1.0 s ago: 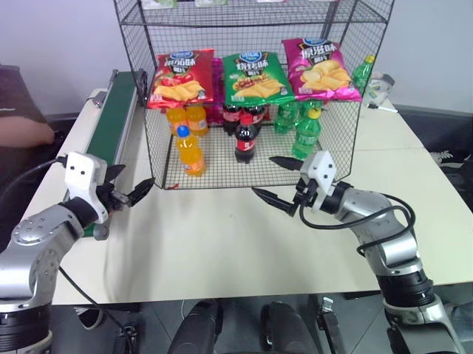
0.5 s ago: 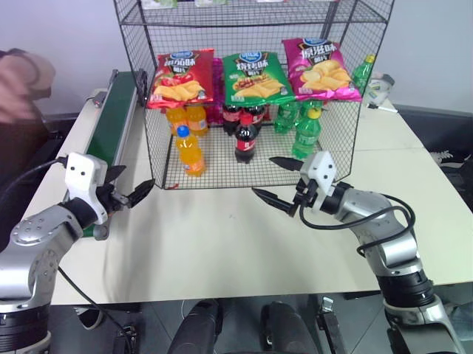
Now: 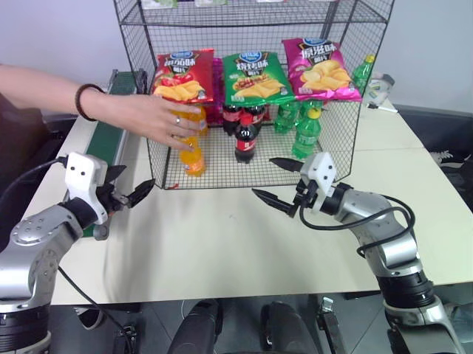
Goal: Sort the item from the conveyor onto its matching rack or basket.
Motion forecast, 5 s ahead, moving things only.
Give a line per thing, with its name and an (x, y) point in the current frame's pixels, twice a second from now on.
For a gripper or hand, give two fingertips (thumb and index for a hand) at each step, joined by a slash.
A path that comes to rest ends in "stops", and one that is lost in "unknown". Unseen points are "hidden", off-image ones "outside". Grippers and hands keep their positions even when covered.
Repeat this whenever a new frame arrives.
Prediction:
orange soda bottle with blue cap: (190, 152) (136, 121) (92, 88) (103, 77) (107, 76) (100, 90) (93, 105) (84, 126) (72, 150) (71, 169) (114, 164)
left gripper: (126, 166)/(155, 180) (125, 164)/(155, 179) (102, 166)/(135, 176) (63, 169)/(103, 172) (43, 171)/(88, 169) (45, 173)/(89, 171) (43, 173)/(86, 171) (41, 174)/(84, 172) (41, 172)/(83, 169) (50, 167)/(88, 165) (93, 160)/(128, 160)
right gripper: (269, 160)/(251, 189) (268, 159)/(251, 188) (267, 159)/(250, 188) (266, 159)/(249, 189) (263, 157)/(245, 188) (259, 160)/(242, 189) (257, 163)/(239, 192) (256, 161)/(238, 190) stops
human hand: (177, 128)/(201, 111) (105, 91)/(149, 64) (61, 53)/(105, 42) (78, 49)/(108, 44) (78, 44)/(109, 41) outside outside outside outside outside outside

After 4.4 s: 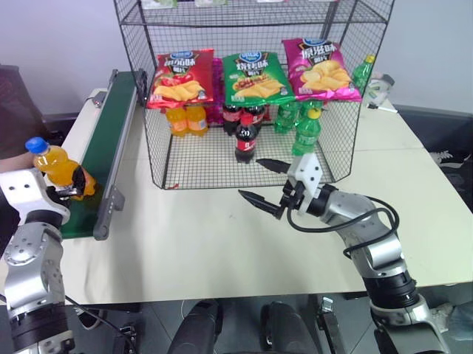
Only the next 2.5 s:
orange soda bottle with blue cap: (63, 170) (105, 165) (148, 161) (181, 153) stops
left gripper: (41, 169)/(80, 166) (85, 161)/(120, 161) (128, 154)/(160, 155) (166, 145)/(191, 147) (170, 144)/(194, 145) (162, 141)/(191, 142)

